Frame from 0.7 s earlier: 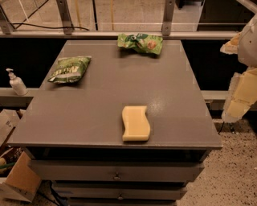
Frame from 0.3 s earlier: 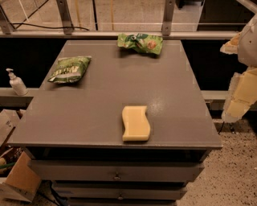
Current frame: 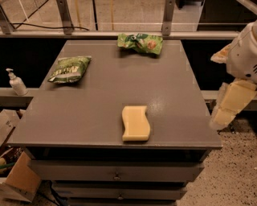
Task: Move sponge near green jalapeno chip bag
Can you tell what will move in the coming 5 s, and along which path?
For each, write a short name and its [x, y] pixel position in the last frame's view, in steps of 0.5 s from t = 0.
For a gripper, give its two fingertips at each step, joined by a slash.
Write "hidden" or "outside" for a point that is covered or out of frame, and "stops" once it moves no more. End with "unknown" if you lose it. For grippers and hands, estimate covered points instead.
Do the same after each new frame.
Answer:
yellow sponge: [136, 123] [136, 123] [136, 123] [136, 123] [134, 120] [135, 111] [138, 93] [132, 91] [122, 83] [109, 74] [98, 72]
robot gripper with yellow fingers: [214, 127]/[212, 59] [176, 139]/[180, 78] [148, 144]/[157, 89] [137, 142]/[147, 97] [131, 137]/[139, 105] [133, 124]/[138, 99] [137, 106]/[141, 83] [131, 103]/[135, 81] [121, 95]/[124, 74] [108, 84]/[111, 66] [96, 82]/[100, 65]

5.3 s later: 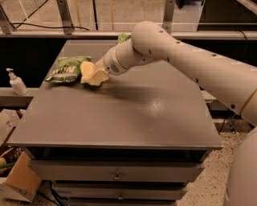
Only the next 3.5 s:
yellow sponge: [91, 73] [85, 74] [82, 73] [81, 74] [80, 77] stops
green jalapeno chip bag: [68, 70] [62, 69] [59, 68] stops
robot gripper with yellow fingers: [89, 82]/[93, 66] [83, 83]/[87, 67] [80, 83]/[84, 66] [76, 83]/[84, 63] [77, 86]/[91, 57] [86, 84]/[103, 50] [105, 80]/[124, 46] [118, 79]/[138, 44]

